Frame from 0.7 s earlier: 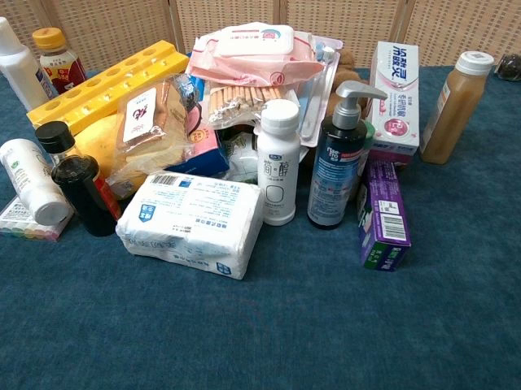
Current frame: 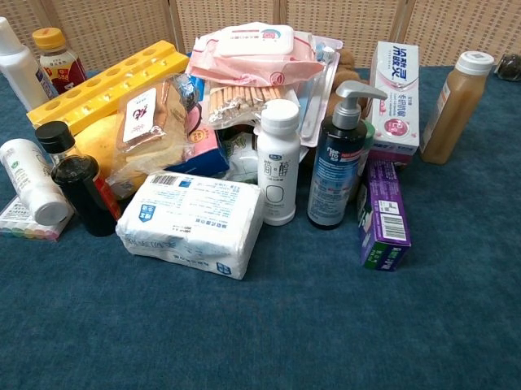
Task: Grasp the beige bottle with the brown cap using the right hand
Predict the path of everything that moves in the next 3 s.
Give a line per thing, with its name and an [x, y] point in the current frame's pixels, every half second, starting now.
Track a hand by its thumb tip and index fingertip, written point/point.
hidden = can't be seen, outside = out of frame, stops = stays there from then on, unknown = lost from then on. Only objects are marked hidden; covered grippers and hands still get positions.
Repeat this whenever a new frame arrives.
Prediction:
beige juice bottle with white cap: [454, 110] [454, 110] [454, 110] [454, 110] [460, 100] [482, 53] [500, 7]
right robot hand: outside outside [476, 120]/[493, 45] [453, 113]/[477, 55] [459, 98]/[486, 57] [466, 80]/[491, 44] outside

